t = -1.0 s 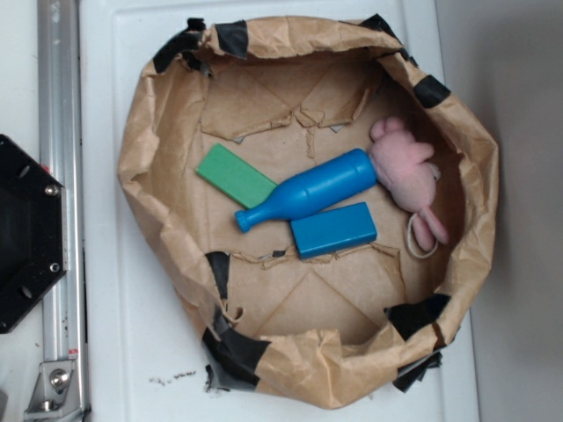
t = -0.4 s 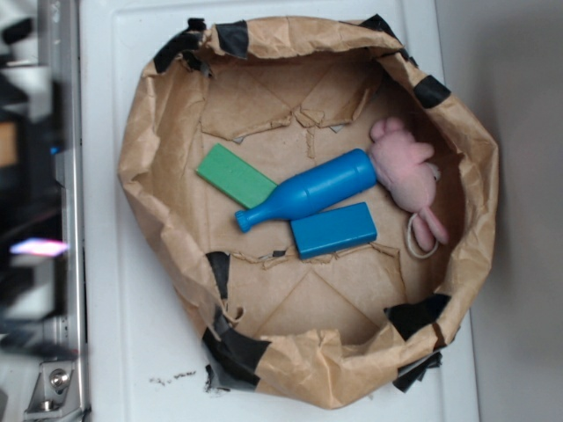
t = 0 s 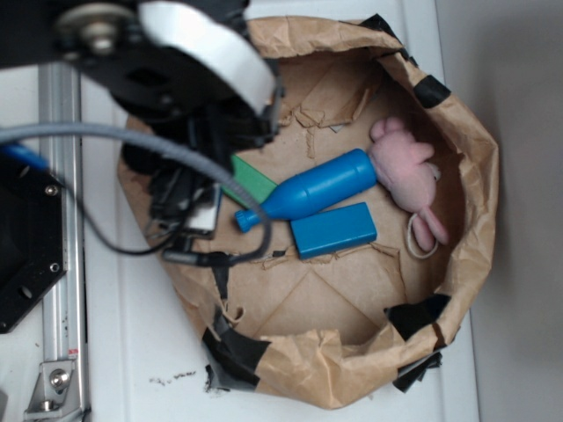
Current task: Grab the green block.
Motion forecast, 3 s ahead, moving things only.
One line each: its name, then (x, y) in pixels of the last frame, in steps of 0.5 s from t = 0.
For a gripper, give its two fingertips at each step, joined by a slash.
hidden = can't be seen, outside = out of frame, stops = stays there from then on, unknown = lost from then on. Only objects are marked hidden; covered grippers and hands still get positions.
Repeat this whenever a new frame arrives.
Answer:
blue plastic bottle: (311, 188) (311, 188) (311, 188) (311, 188) (311, 188) (334, 190) (371, 193)
pink plush bunny: (406, 176) (406, 176) (406, 176) (406, 177) (406, 177) (407, 169) (410, 156)
black robot gripper: (145, 158)/(242, 146) (171, 162)/(257, 156) (227, 145)/(283, 167) (208, 162)/(267, 179) (192, 179)/(252, 193) (225, 193)/(277, 190) (286, 207)/(325, 171)

